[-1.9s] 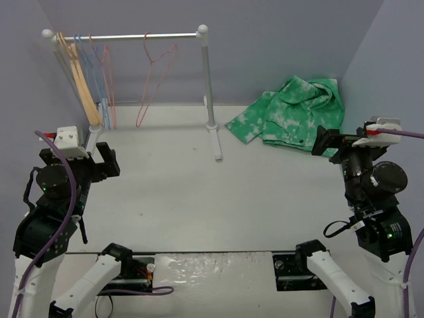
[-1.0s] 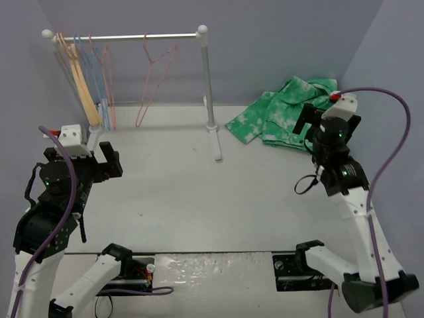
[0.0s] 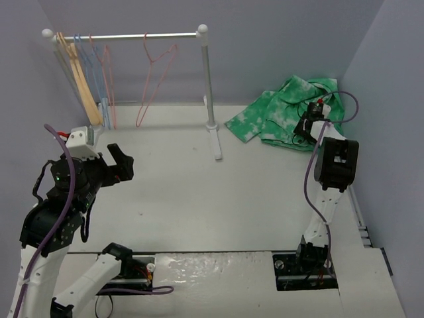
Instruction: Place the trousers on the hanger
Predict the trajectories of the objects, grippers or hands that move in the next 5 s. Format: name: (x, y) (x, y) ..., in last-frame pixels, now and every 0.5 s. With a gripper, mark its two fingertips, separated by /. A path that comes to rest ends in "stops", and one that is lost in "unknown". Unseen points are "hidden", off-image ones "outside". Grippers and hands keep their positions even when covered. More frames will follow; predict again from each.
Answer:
green tie-dye trousers: (294, 117) (284, 111) (234, 142) (212, 182) (211, 182) (211, 181) (216, 155) (212, 171) (207, 201) stops
robot's left gripper: (107, 161)/(135, 157) (114, 146)/(141, 143) (108, 144)/(136, 142) (107, 162)/(135, 158) (140, 198)/(161, 189) (145, 212)/(163, 200) (156, 175)/(157, 174) (144, 166)/(145, 166) (124, 196)/(143, 190) (137, 189)/(156, 183) (147, 187)/(164, 181)
robot's right gripper: (299, 133)/(307, 138) (301, 84)/(302, 85) (216, 120)/(223, 120) (214, 138)/(236, 137) (286, 148)/(302, 158) (275, 147)/(284, 154) (289, 129)/(289, 129) (326, 131)/(326, 131) (303, 161)/(320, 170) (274, 140)/(291, 145) (270, 144)/(281, 145)

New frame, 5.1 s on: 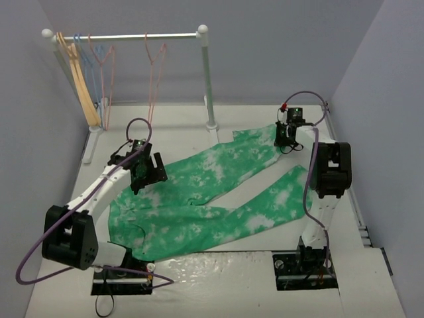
green tie-dye trousers: (207, 201) (202, 203) (201, 205) (201, 205) (201, 205) (201, 205) (209, 197) (211, 198) (210, 195) (205, 180) (203, 179)
robot's left gripper: (146, 186)/(164, 180) (131, 169)/(151, 164) (133, 181)/(152, 176) (134, 185)/(153, 180) (133, 187)/(153, 182) (133, 187)/(153, 182) (136, 185)/(155, 180) (140, 192)/(158, 185) (151, 199)/(160, 195) (146, 173)/(146, 173) (137, 165)/(155, 159)
robot's right gripper: (274, 144)/(275, 144) (235, 127)/(239, 125) (229, 155)/(244, 149) (246, 141)/(260, 143) (239, 145)/(251, 146) (245, 148)/(245, 148) (336, 101)/(338, 102) (297, 125)/(312, 129) (286, 140)/(301, 144) (290, 145)/(307, 149) (293, 170)/(312, 178)

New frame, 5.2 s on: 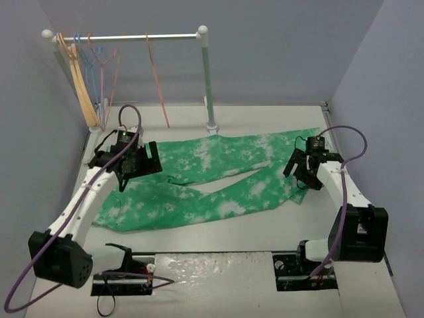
green tie-dye trousers: (202, 179) (202, 178) (197, 177) (188, 177) (187, 178) (187, 178) (187, 178) (187, 178) (189, 177) (199, 176) (195, 170)
robot's left gripper: (142, 173)/(160, 169) (136, 180)/(156, 176) (137, 179)/(156, 175) (139, 175)/(158, 172) (139, 181)/(158, 178) (125, 187)/(146, 183) (122, 190)/(143, 186) (122, 191)/(143, 186) (123, 190)/(144, 186) (128, 183)/(148, 178) (128, 173)/(148, 169)
robot's right gripper: (287, 176)/(305, 186) (285, 178)/(298, 187) (276, 147)/(276, 147) (270, 188)/(293, 196) (227, 149)/(250, 145) (195, 162)/(208, 151) (191, 166)/(198, 159) (193, 163)/(196, 161) (199, 157)/(199, 157) (300, 131)/(300, 131) (269, 79)/(269, 79)

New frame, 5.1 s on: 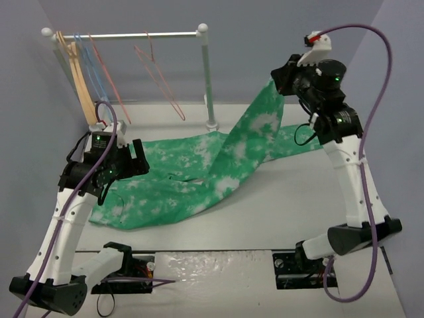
green tie-dye trousers: (195, 169) (196, 176) (199, 178) (191, 167) (194, 172) (205, 185) (206, 185) (205, 184) (197, 178) (194, 176) (193, 176)
robot's left gripper: (127, 171)/(147, 167) (128, 176)/(149, 172) (130, 182)/(150, 178) (126, 154)/(145, 149) (124, 167)/(143, 162) (132, 187)/(150, 183) (136, 190)/(154, 185) (138, 188)/(155, 184) (137, 189)/(154, 185) (143, 189)/(160, 185) (149, 187)/(165, 183)
robot's right gripper: (273, 72)/(273, 72) (324, 149)/(324, 149) (328, 180)/(328, 180) (252, 57)/(252, 57) (308, 109)/(308, 109) (316, 174)/(335, 191) (295, 168)/(316, 182) (254, 205)/(274, 214) (236, 185)/(236, 185) (215, 168)/(224, 166) (259, 157)/(269, 158)

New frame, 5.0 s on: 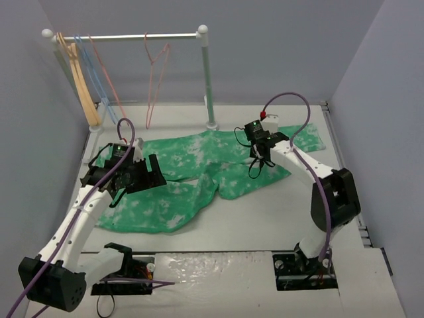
green tie-dye trousers: (193, 176) (193, 176) (193, 176) (197, 176) (197, 177) (203, 179) (206, 180) stops
robot's left gripper: (149, 187)/(165, 183) (147, 188)/(164, 184) (146, 190)/(163, 186) (147, 189)/(164, 186) (146, 189)/(163, 186) (143, 189)/(160, 186) (140, 190)/(158, 187) (140, 187)/(157, 183) (117, 160)/(134, 151) (107, 163)/(122, 154) (108, 166)/(123, 158)
robot's right gripper: (259, 155)/(269, 156) (257, 167)/(264, 168) (267, 165)/(267, 165) (290, 191)/(304, 206) (267, 186)/(283, 193) (287, 177)/(300, 186) (295, 158)/(309, 168) (277, 174)/(291, 181) (293, 122)/(307, 126) (295, 120)/(310, 123) (294, 125)/(308, 128)

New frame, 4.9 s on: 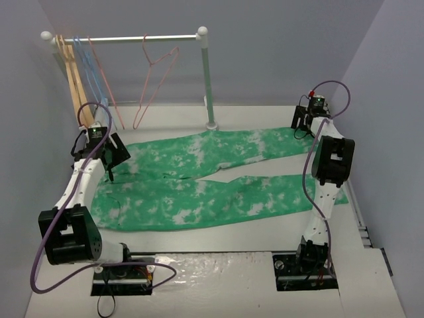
green tie-dye trousers: (207, 180) (207, 181) (207, 184) (208, 184) (208, 188) (207, 196) (207, 196) (207, 196) (207, 196) (207, 191) (205, 172)
robot's left gripper: (108, 166)/(123, 157) (106, 172)/(123, 164) (125, 170)/(141, 164) (130, 174)/(140, 169) (130, 180)/(130, 180) (104, 191)/(118, 182) (98, 184)/(111, 177) (96, 172)/(108, 167) (104, 173)/(105, 173) (99, 162)/(99, 162) (89, 140)/(89, 140)
robot's right gripper: (295, 125)/(310, 128) (302, 138)/(302, 138) (299, 152)/(299, 152) (298, 153)/(298, 153) (305, 151)/(305, 151) (309, 147)/(309, 147) (307, 146)/(307, 146) (306, 146)/(306, 146) (307, 147)/(307, 147) (311, 129)/(311, 129) (328, 113)/(328, 113)

